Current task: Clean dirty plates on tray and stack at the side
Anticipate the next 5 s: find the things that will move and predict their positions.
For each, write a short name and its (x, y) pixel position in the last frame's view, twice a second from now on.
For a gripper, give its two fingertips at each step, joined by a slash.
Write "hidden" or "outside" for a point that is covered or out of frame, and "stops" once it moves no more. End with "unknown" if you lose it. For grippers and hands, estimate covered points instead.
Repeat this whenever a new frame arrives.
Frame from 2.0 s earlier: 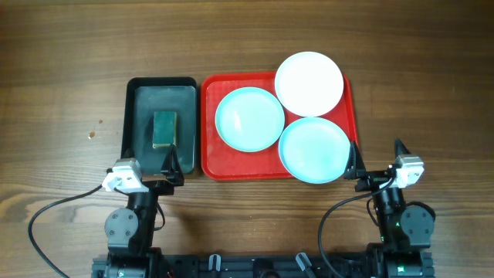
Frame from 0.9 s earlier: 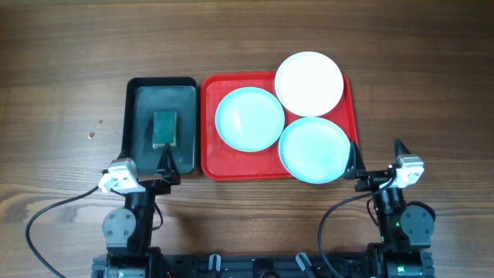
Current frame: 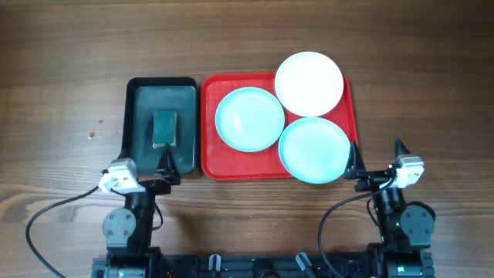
robot's left gripper: (128, 149)/(166, 145) (102, 133)/(146, 135) (102, 97)/(149, 90) (131, 121)/(158, 108) (150, 106)/(169, 102) (146, 112)/(163, 108) (149, 129)/(167, 124) (152, 126)/(170, 123) (156, 129)/(176, 128) (162, 129)/(170, 129) (153, 115)/(170, 114)
robot's right gripper: (354, 142)/(395, 140) (360, 137)/(402, 134) (350, 52)/(389, 53) (291, 104)/(312, 104) (281, 113)/(291, 113) (281, 115)/(285, 115) stops

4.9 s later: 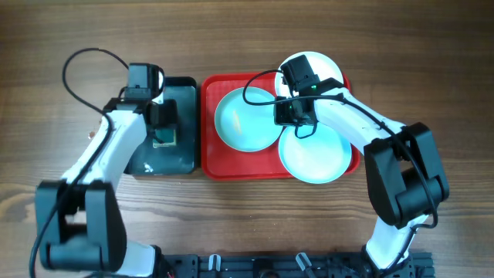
green sponge: (164, 129) (164, 129) (164, 129) (164, 129) (164, 129) (164, 130) (163, 127) (161, 111) stops
robot's left gripper: (153, 116)/(173, 115) (158, 125)/(171, 124) (162, 130)/(173, 129) (156, 116)/(170, 115) (156, 126)/(168, 125) (158, 131)/(170, 129) (166, 132)/(166, 132) (159, 110)/(159, 110) stops
robot's right gripper: (282, 118)/(283, 118) (282, 118)/(283, 118) (282, 118)/(283, 118) (282, 118)/(283, 118) (282, 118)/(283, 118) (282, 118)/(283, 118) (282, 118)/(283, 118) (283, 120)/(283, 120) (277, 115)/(285, 115) (275, 121)/(277, 121) (270, 112)/(277, 112)

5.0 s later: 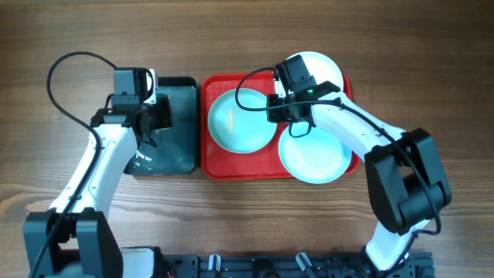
green sponge: (161, 112) (162, 109) (162, 106) (162, 107) (162, 105) (162, 103) (167, 101) (190, 106) (212, 112) (230, 117) (243, 112)
robot's left gripper: (160, 112)/(160, 112) (160, 104)/(160, 104) (160, 101)/(160, 101) (161, 105)/(161, 105) (160, 105)/(161, 105) (160, 103)/(160, 103) (166, 89)/(166, 89) (201, 90)/(201, 90) (234, 107)/(234, 107) (230, 119)/(230, 119) (252, 126)/(252, 126)
robot's right gripper: (270, 112)/(277, 112) (275, 114)/(276, 114) (271, 116)/(271, 116) (272, 119)/(272, 119) (273, 119)/(273, 119) (275, 119)/(275, 119) (278, 120)/(278, 120) stops

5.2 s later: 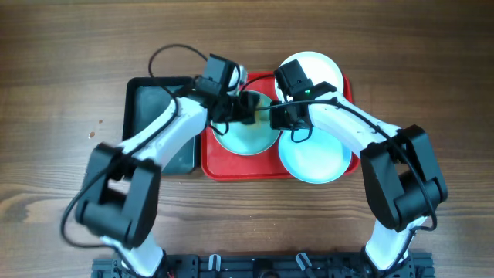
green sponge: (251, 108) (228, 114) (233, 117) (214, 106) (167, 138) (167, 143) stops
mint green plate: (245, 122) (245, 122) (245, 122) (245, 122) (245, 122) (245, 122) (245, 121) (245, 122) (210, 99) (180, 75) (162, 59)
robot's left gripper: (253, 111)/(253, 111) (229, 116)/(229, 116) (249, 126)/(249, 126) (197, 107)/(197, 107) (165, 142)/(165, 142) (165, 143)/(166, 143) (152, 132)/(178, 130) (95, 111)/(126, 90) (98, 119)/(131, 96) stops
robot's right gripper: (280, 122)/(280, 122) (280, 121)/(280, 121) (280, 121)/(280, 122) (280, 121)/(280, 121) (279, 121)/(280, 121) (279, 121)/(280, 121) (278, 119)/(279, 119) (279, 121)/(279, 121) (262, 89)/(262, 89) (208, 70)/(208, 70) (182, 46)/(182, 46)

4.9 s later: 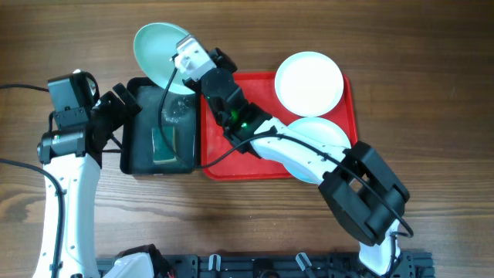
mint green plate: (166, 59) (147, 61) (192, 83) (348, 60) (400, 91) (398, 95) stops
robot's right gripper: (193, 41)/(193, 41) (173, 44)/(173, 43) (224, 59)/(224, 59) (406, 69)/(407, 69) (434, 104)/(437, 107) (323, 81)/(333, 82) (218, 120)/(218, 120) (304, 92)/(305, 92) (362, 119)/(362, 119) (360, 116)/(361, 116) (357, 120)/(357, 120)

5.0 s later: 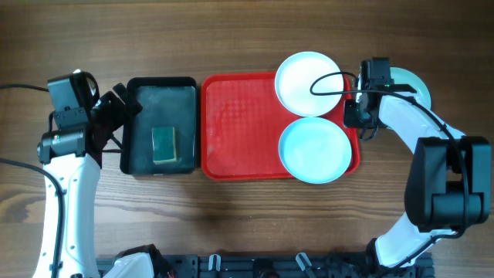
white plate: (309, 84) (306, 84) (303, 84) (303, 84) (254, 107) (246, 114) (246, 114) (246, 113) (244, 112) (242, 112) (240, 112)
light blue plate: (315, 150) (311, 150) (307, 151) (307, 151) (307, 155) (307, 155) (307, 155) (309, 148) (312, 129) (312, 112) (310, 107)
robot's right gripper: (357, 120)/(357, 120) (355, 120)/(355, 120) (349, 112)/(357, 112) (335, 80)/(345, 80) (283, 100)/(283, 100) (279, 105)/(290, 105) (334, 139)/(345, 140) (339, 151)/(345, 152) (346, 146)/(346, 146) (347, 95)/(351, 95) (283, 94)/(293, 93)

